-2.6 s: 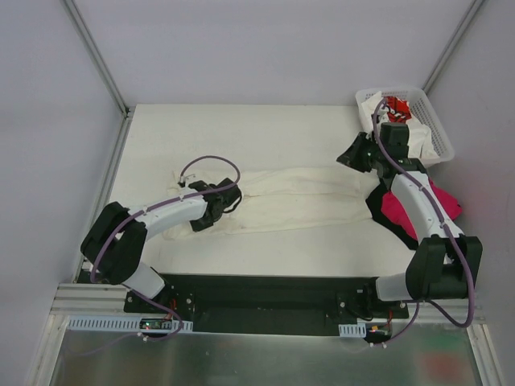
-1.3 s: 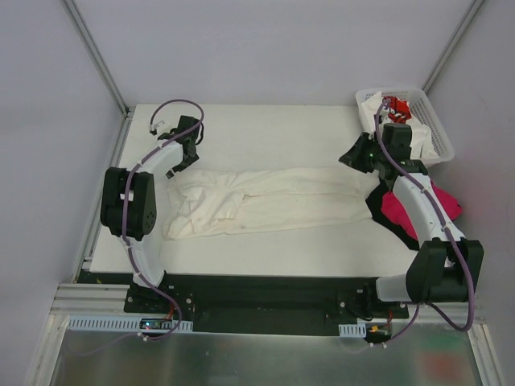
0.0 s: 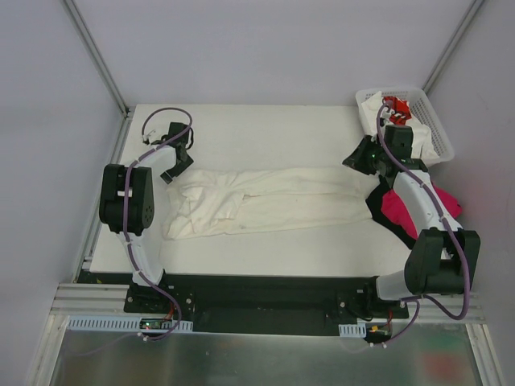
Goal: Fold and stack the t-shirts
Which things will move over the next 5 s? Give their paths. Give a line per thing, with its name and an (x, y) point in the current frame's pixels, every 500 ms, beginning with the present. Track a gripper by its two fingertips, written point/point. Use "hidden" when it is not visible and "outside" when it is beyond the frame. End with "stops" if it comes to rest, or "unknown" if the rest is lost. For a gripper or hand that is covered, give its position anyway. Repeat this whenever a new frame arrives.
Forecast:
cream t-shirt: (264, 201) (264, 201) (264, 201) (264, 201) (264, 201) (264, 201) (264, 201) (264, 201) (261, 201) (243, 197) (233, 194)
robot's left gripper: (168, 179)/(181, 168) (170, 175)/(179, 167) (173, 172)/(179, 167) (175, 172)/(180, 167) (168, 179)/(182, 167) (168, 174)/(181, 165) (173, 174)/(181, 169) (176, 174)/(177, 174) (170, 172)/(171, 172) (154, 166)/(154, 166) (143, 159)/(143, 159)
robot's right gripper: (344, 162)/(346, 163) (344, 163)/(345, 163) (344, 164)/(345, 165) (355, 154)/(357, 155) (363, 152)/(365, 153) (364, 151)/(366, 152) (363, 150)/(364, 151) (362, 150)/(364, 150) (362, 154)/(363, 155) (355, 164)/(357, 165) (339, 170)/(342, 172)

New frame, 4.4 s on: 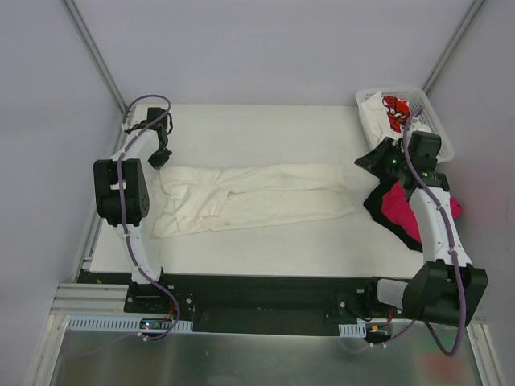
cream t-shirt: (246, 198) (234, 194) (231, 193) stops
robot's left gripper: (157, 167)/(157, 167) (143, 159)/(143, 159) stops
robot's right gripper: (356, 161)/(358, 162) (343, 170)/(346, 172) (328, 161)/(331, 163) (327, 161)/(330, 164) (327, 162)/(329, 164) (326, 160)/(328, 161) (326, 158)/(326, 158) (327, 154)/(327, 154) (338, 151)/(340, 152) (325, 175)/(327, 176) (325, 177)/(329, 180)

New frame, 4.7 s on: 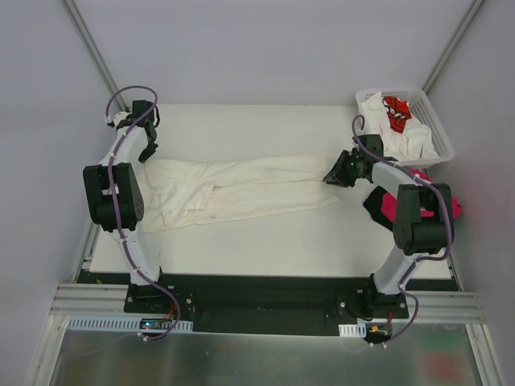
robot's right gripper: (324, 179)/(327, 181) (326, 172)/(331, 175) (326, 172)/(331, 175) (325, 173)/(329, 176) (324, 174)/(324, 174) (322, 174)/(326, 177) (335, 173)/(339, 176) (336, 171)/(349, 170) (334, 181)/(344, 179) (319, 186)/(327, 185) (322, 183)/(330, 182)

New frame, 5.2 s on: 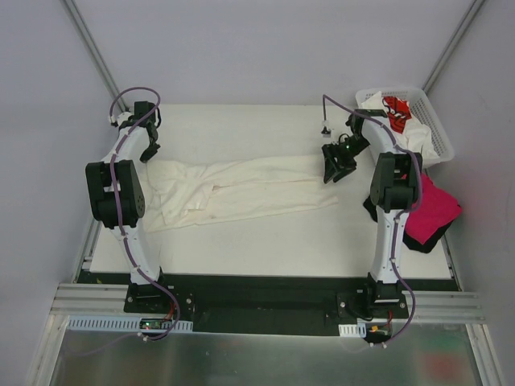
robot's right gripper: (326, 182)/(334, 181) (325, 180)/(334, 180) (323, 181)/(330, 180) (322, 180)/(328, 179) (325, 181)/(325, 181) (327, 176)/(327, 176) (328, 159)/(328, 159) (318, 150)/(318, 150) (324, 145)/(324, 145) (325, 165)/(326, 165) (324, 173)/(328, 173)

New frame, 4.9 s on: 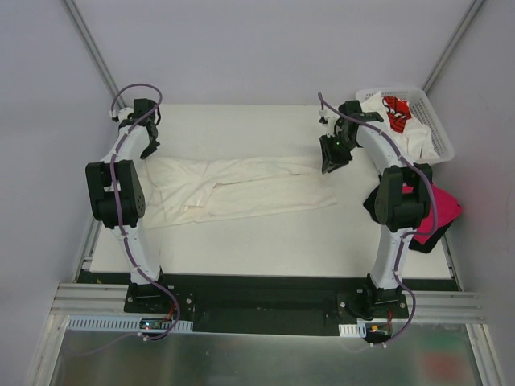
robot's left gripper: (143, 156)/(143, 156) (141, 150)/(141, 150) (134, 154)/(152, 143) (204, 151)/(227, 146) (217, 176)/(236, 175) (220, 175)/(237, 176) (221, 177)/(234, 179) (224, 178)/(231, 179) (223, 179)/(230, 180) (222, 177)/(230, 179) (209, 175)/(221, 178)
robot's right gripper: (323, 172)/(328, 171) (319, 157)/(322, 157) (311, 162)/(314, 162) (311, 168)/(314, 169) (310, 169)/(313, 170) (311, 170)/(313, 171) (311, 170)/(313, 170) (312, 170)/(314, 170) (314, 163)/(318, 164) (310, 168)/(314, 168) (312, 174)/(317, 174)

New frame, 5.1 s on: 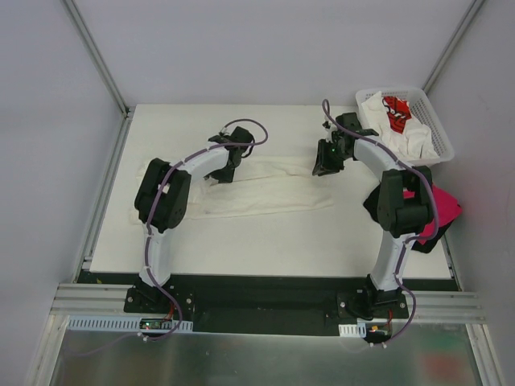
robot's left gripper: (207, 178)/(218, 181) (201, 179)/(212, 182) (206, 180)/(208, 180) (207, 180)/(208, 180) (207, 181)/(208, 181) (207, 180)/(208, 180) (205, 180)/(206, 180) (205, 177)/(205, 177) stops
robot's right gripper: (314, 174)/(318, 174) (315, 174)/(318, 174) (317, 175)/(318, 176) (317, 176)/(321, 176) (315, 184)/(319, 184) (311, 180)/(316, 181) (302, 177)/(307, 177) (301, 179)/(306, 180) (302, 189)/(308, 190) (305, 187)/(311, 187) (317, 182)/(323, 183)

